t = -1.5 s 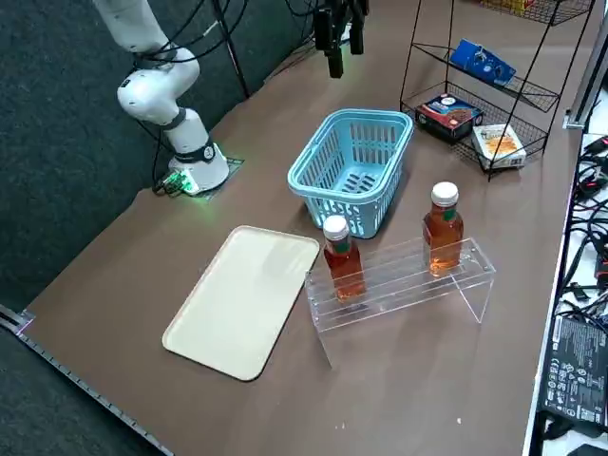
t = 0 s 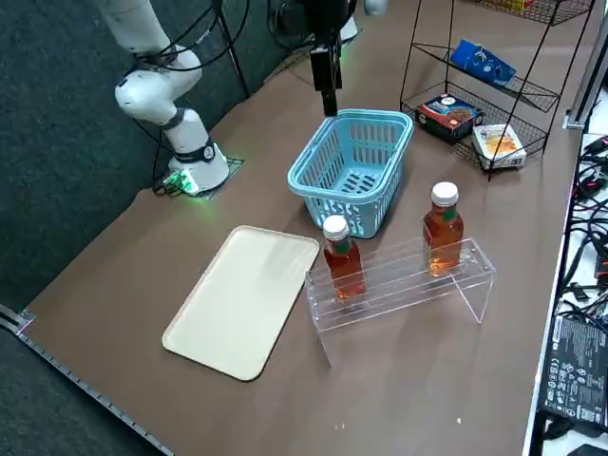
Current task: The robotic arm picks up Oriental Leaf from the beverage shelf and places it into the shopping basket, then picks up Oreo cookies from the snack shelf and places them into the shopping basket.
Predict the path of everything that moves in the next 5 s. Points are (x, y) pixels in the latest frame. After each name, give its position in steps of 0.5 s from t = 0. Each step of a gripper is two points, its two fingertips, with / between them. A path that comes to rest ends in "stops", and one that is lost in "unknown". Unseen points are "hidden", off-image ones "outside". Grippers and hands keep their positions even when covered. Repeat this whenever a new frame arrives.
gripper: (331, 112)/(337, 86) (314, 154)/(315, 124) (314, 190)/(309, 157) (328, 208)/(319, 175) (343, 223)/(331, 189) (350, 238)/(337, 204) (350, 251)/(338, 216) (350, 260)/(339, 226) (350, 260)/(339, 226) (349, 259)/(340, 232) (347, 254)/(340, 234)

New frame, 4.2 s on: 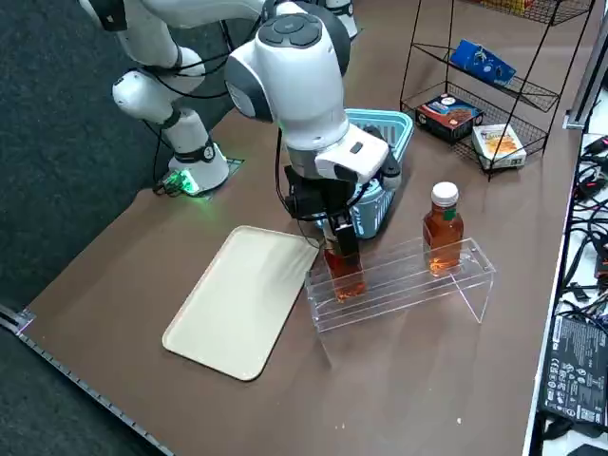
amber tea bottle with white cap: (344, 259) (343, 259) (343, 259) (334, 233) (326, 207) (324, 180) (334, 155) (344, 129) (349, 127) (349, 150) (349, 173)
gripper: (350, 260)/(339, 227) (348, 256)/(341, 234) (347, 254)/(340, 234) (346, 237)/(339, 217) (337, 209)/(331, 190) (322, 149)/(323, 130) (340, 103)/(345, 87) (351, 94)/(359, 81) (351, 119)/(359, 105) (351, 154)/(359, 141) (348, 175)/(356, 162)

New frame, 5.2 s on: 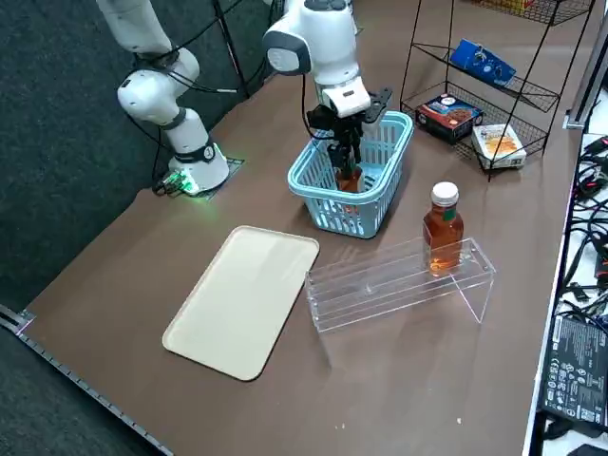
gripper: (349, 178)/(357, 164) (348, 179)/(360, 158) (353, 156)/(367, 133) (346, 107)/(362, 84) (344, 80)/(358, 58) (359, 75)/(362, 50) (375, 57)/(368, 29) (400, 45)/(378, 19) (420, 53)/(393, 34) (429, 58)/(402, 43) (438, 63)/(411, 50)

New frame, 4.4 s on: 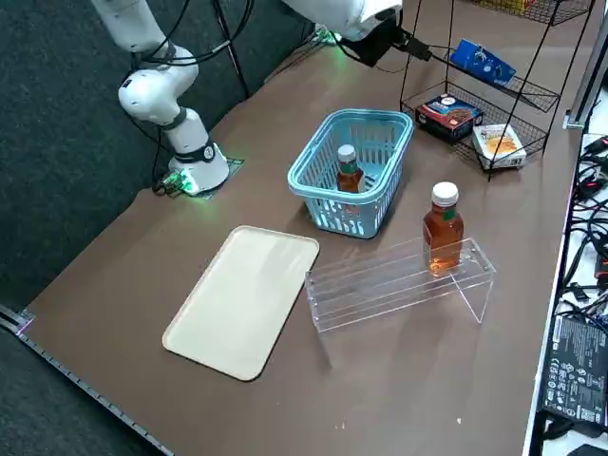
gripper: (427, 58)/(400, 42) (436, 61)/(409, 48) (441, 67)/(414, 54) (452, 62)/(425, 50) (464, 61)/(437, 49) (474, 58)/(446, 46) (480, 59)/(452, 48) (485, 60)/(458, 49) (488, 63)/(460, 51) (488, 62)/(462, 52) (487, 62)/(467, 53)

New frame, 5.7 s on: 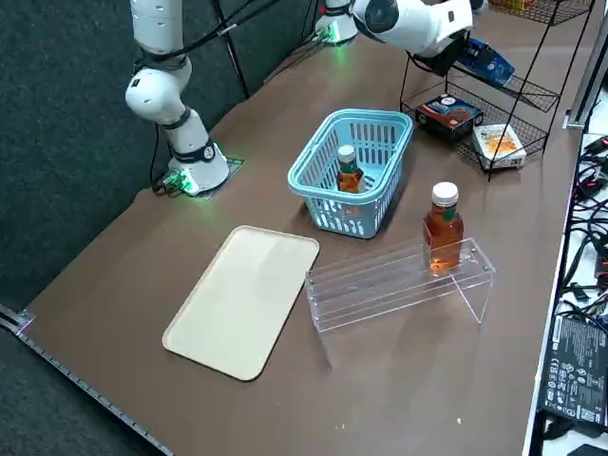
blue Oreo cookie box: (483, 60) (487, 48) (491, 37) (476, 34) (460, 31) (423, 50) (392, 64) (373, 68) (357, 70) (360, 60) (363, 72)
gripper: (490, 57)/(470, 49) (495, 41)/(475, 34) (497, 33)/(477, 27) (485, 36)/(465, 28) (464, 27)/(445, 19) (426, 46)/(406, 37) (386, 74)/(367, 63) (369, 83)/(353, 67) (362, 65)/(354, 47) (365, 51)/(366, 37) (364, 54)/(370, 42)

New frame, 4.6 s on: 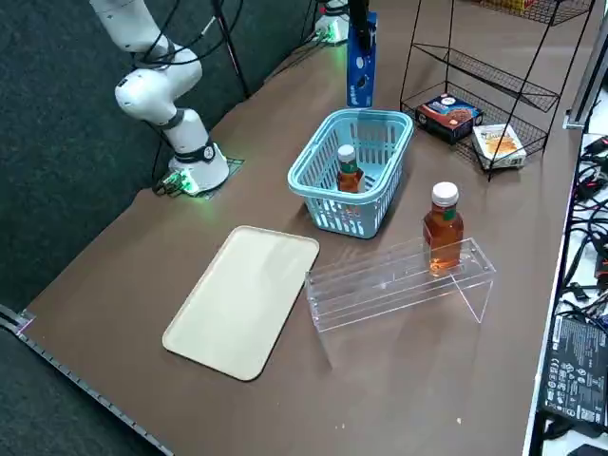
blue Oreo cookie box: (361, 59) (364, 74) (366, 91) (366, 113) (366, 135) (366, 153) stops
gripper: (365, 50)/(367, 37) (364, 57)/(371, 45) (369, 85)/(376, 72) (370, 115)/(377, 102) (369, 140)/(376, 126) (370, 150)/(376, 136) (368, 152)/(377, 132) (375, 142)/(385, 121) (380, 114)/(390, 93) (372, 94)/(384, 72) (351, 66)/(367, 45)

